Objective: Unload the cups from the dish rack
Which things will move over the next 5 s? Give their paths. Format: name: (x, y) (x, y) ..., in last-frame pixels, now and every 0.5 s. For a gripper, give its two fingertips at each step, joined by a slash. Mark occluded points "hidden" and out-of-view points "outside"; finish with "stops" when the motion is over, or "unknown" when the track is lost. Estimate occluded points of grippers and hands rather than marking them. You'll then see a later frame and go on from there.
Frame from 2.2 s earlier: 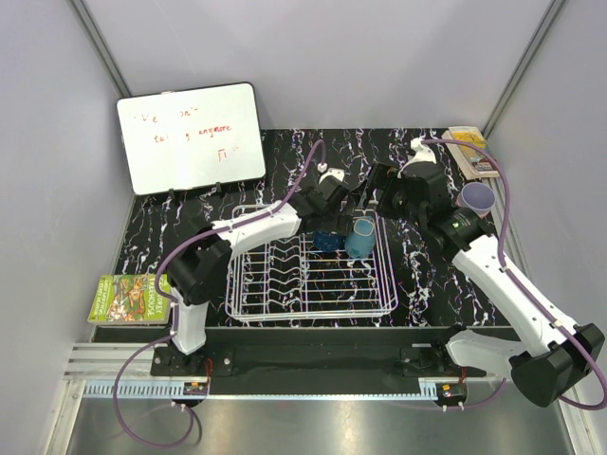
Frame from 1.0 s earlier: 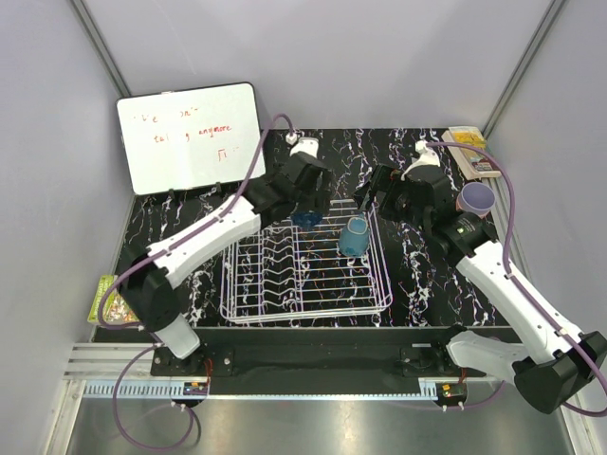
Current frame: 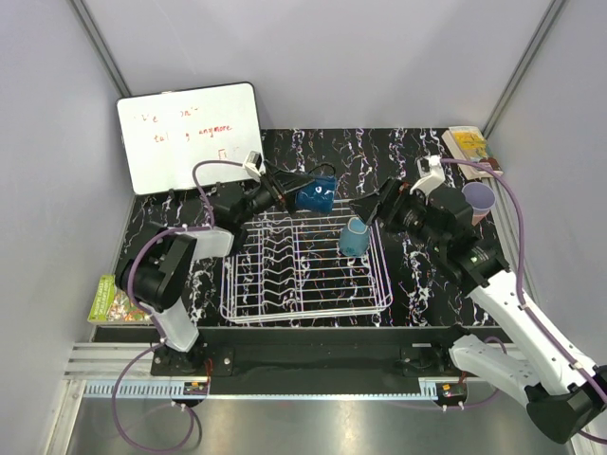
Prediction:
dark blue mug: (316, 193) (319, 196) (322, 198) (326, 200) (338, 200) (358, 170) (362, 151) (382, 170) (383, 191) stops
left gripper: (316, 179)/(302, 202) (318, 183)/(305, 203) (321, 187)/(309, 203) (324, 191)/(313, 204) (322, 192)/(311, 202) (284, 188)/(268, 204) (275, 200)/(256, 216) (272, 209)/(253, 224) (275, 211)/(254, 225) (275, 211)/(255, 226) (281, 205)/(263, 220)
right gripper: (348, 203)/(368, 225) (342, 199)/(360, 220) (332, 196)/(348, 213) (325, 193)/(338, 207) (335, 195)/(348, 210) (350, 166)/(362, 179) (352, 148)/(364, 152) (370, 162)/(382, 167) (370, 182)/(384, 186) (367, 176)/(386, 183) (365, 137)/(382, 160)

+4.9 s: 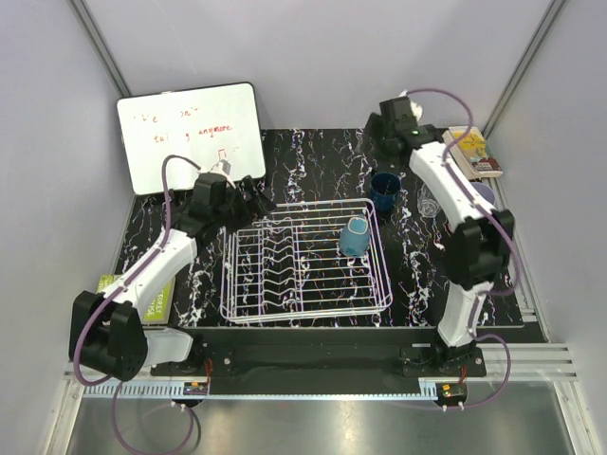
light blue mug: (354, 237) (354, 237) (354, 237) (354, 237) (354, 237) (352, 237) (331, 232) (322, 208) (327, 213) (327, 213) (326, 207)
left gripper: (276, 206)/(258, 220) (317, 206)/(306, 225) (350, 215)/(344, 242) (368, 222)/(359, 245) (373, 230)/(359, 249) (372, 231)/(357, 250) (349, 224)/(338, 247) (329, 202)/(318, 221) (334, 209)/(319, 224) (334, 210)/(319, 224) (332, 208)/(318, 218)
right gripper: (365, 136)/(382, 158) (365, 158)/(379, 179) (366, 195)/(382, 217) (366, 198)/(382, 221) (367, 205)/(382, 227) (367, 207)/(382, 228) (365, 203)/(380, 225) (361, 205)/(378, 227) (349, 212)/(369, 233) (338, 215)/(358, 231) (333, 211)/(353, 226)

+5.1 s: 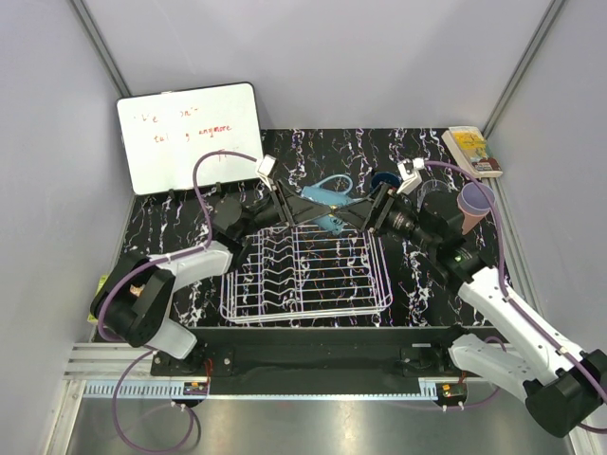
light blue mug: (325, 206) (324, 199) (325, 197) (329, 199) (332, 204) (334, 208) (337, 211) (340, 218) (340, 220) (348, 207) (358, 177)
left gripper: (332, 208)/(318, 217) (330, 200)/(316, 210) (332, 198)/(317, 209) (336, 201)/(321, 212) (338, 206)/(323, 217) (339, 210)/(326, 221) (342, 213)/(328, 225) (345, 220)/(330, 229) (345, 223)/(331, 232) (338, 219)/(323, 229) (320, 211)/(300, 223)
right gripper: (332, 210)/(353, 225) (332, 202)/(351, 216) (334, 199)/(353, 214) (338, 204)/(357, 219) (338, 208)/(357, 223) (333, 207)/(353, 223) (327, 204)/(347, 220) (327, 206)/(348, 223) (331, 209)/(350, 225) (339, 200)/(358, 217) (344, 172)/(361, 189)

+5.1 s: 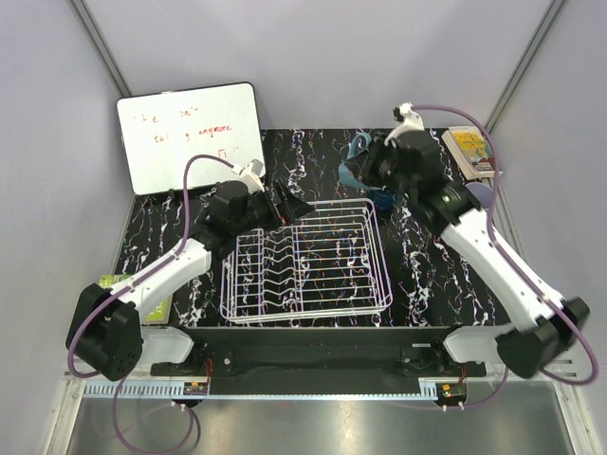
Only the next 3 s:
light blue mug: (361, 168) (353, 157) (351, 170) (346, 186) (344, 193) stops
left gripper: (315, 209)/(293, 222) (298, 222)/(279, 231) (293, 227)/(276, 237) (292, 229)/(276, 240) (292, 229)/(276, 241) (292, 229)/(276, 241) (286, 233)/(269, 243)
right gripper: (346, 164)/(362, 180) (341, 154)/(355, 158) (337, 164)/(349, 167) (332, 179)/(344, 182) (330, 187)/(343, 189) (329, 175)/(354, 179) (341, 183)/(363, 192)

